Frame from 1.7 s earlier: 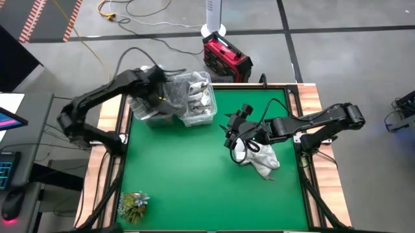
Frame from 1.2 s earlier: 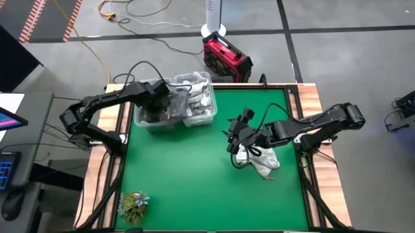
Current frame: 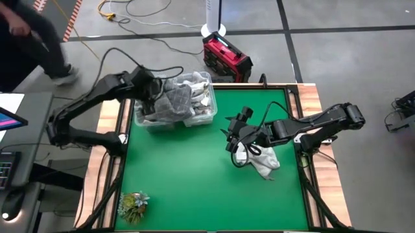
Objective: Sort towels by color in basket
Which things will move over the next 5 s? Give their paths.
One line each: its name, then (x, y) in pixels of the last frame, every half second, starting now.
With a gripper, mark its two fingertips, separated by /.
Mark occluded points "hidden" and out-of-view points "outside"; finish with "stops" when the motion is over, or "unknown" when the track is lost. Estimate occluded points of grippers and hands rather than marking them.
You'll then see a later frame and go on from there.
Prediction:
robot's left gripper: (152, 90)/(155, 100) (173, 105)/(173, 115) (180, 108)/(179, 116) (162, 100)/(162, 100) (139, 115)/(139, 115) (151, 107)/(151, 107) (156, 114)/(156, 114) (156, 104)/(157, 110) (151, 94)/(154, 102) (151, 96)/(152, 96) (149, 88)/(151, 94)

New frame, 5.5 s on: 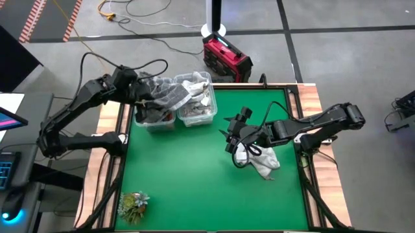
gray checked towel: (162, 98) (163, 99) (162, 100) (159, 100) (153, 100) (151, 103) (153, 104) stops
robot's left gripper: (155, 100)/(157, 106) (173, 88)/(175, 94) (176, 98)/(176, 102) (168, 94)/(168, 94) (144, 87)/(144, 87) (157, 89)/(157, 89) (160, 98)/(160, 98) (162, 106)/(162, 106) (160, 99)/(162, 103) (156, 87)/(159, 94) (146, 105)/(149, 113)

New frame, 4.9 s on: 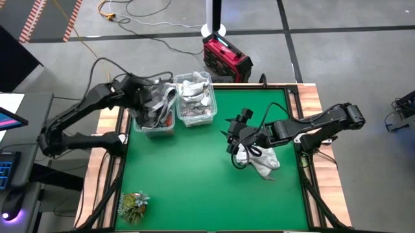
gray checked towel: (154, 106) (156, 106) (158, 106) (162, 102) stops
clear bin of dark towels: (154, 110) (156, 109) (158, 108) stops
robot's left gripper: (148, 102)/(151, 110) (155, 115)/(156, 121) (161, 114)/(161, 118) (164, 104)/(164, 107) (169, 106)/(169, 109) (171, 106)/(171, 109) (173, 110)/(173, 114) (173, 103)/(173, 107) (174, 104)/(175, 110) (174, 107)/(174, 113) (169, 102)/(169, 106)

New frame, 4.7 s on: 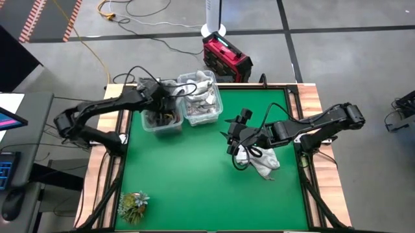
gray checked towel: (161, 102) (162, 103) (163, 104) (164, 104) (165, 106) (166, 107) (167, 110) (166, 114) (165, 118) stops
clear bin of dark towels: (161, 108) (161, 108) (161, 108) (161, 108) (162, 109) (162, 110) (163, 112) (163, 115) stops
robot's left gripper: (172, 105)/(172, 113) (167, 101)/(168, 102) (147, 78)/(148, 78) (158, 95)/(158, 96) (161, 103)/(161, 103) (156, 82)/(156, 82) (166, 94)/(166, 94) (167, 103)/(167, 103) (169, 112)/(169, 112) (164, 104)/(164, 104) (163, 103)/(163, 103)

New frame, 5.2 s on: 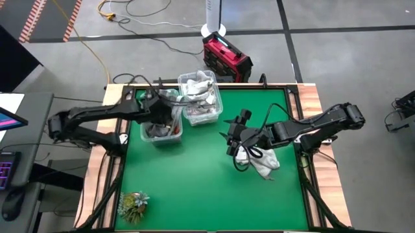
gray checked towel: (163, 118) (161, 120) (159, 121) (157, 123) (156, 124) (155, 126) stops
clear bin of dark towels: (161, 118) (160, 119) (159, 120) (158, 120) (157, 122) (156, 123) stops
robot's left gripper: (161, 100)/(161, 100) (166, 94)/(166, 94) (170, 114)/(170, 114) (168, 113)/(168, 113) (166, 100)/(166, 100) (166, 120)/(166, 120) (162, 109)/(162, 109) (164, 128)/(164, 128) (165, 122)/(165, 122) (151, 107)/(151, 107) (155, 116)/(155, 116)

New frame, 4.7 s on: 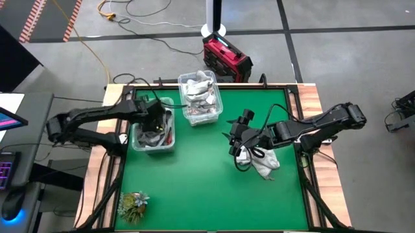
white towel: (258, 155) (258, 155) (258, 155) (258, 155) (258, 154) (250, 152) (231, 148) (204, 115) (206, 89) (203, 94) (200, 99)
robot's left gripper: (151, 114)/(151, 114) (155, 114)/(155, 114) (152, 109)/(152, 109) (167, 122)/(167, 122) (174, 129)/(174, 129) (174, 134)/(174, 134) (167, 128)/(167, 128) (164, 121)/(164, 121) (160, 110)/(160, 110) (157, 104)/(157, 104) (159, 105)/(159, 105)
robot's right gripper: (222, 133)/(227, 121) (222, 133)/(227, 121) (222, 133)/(227, 121) (225, 139)/(229, 128) (250, 157)/(253, 147) (247, 163)/(248, 158) (226, 142)/(226, 142) (211, 84)/(211, 84) (203, 70)/(204, 70) (196, 95)/(196, 94) (194, 97)/(194, 96)

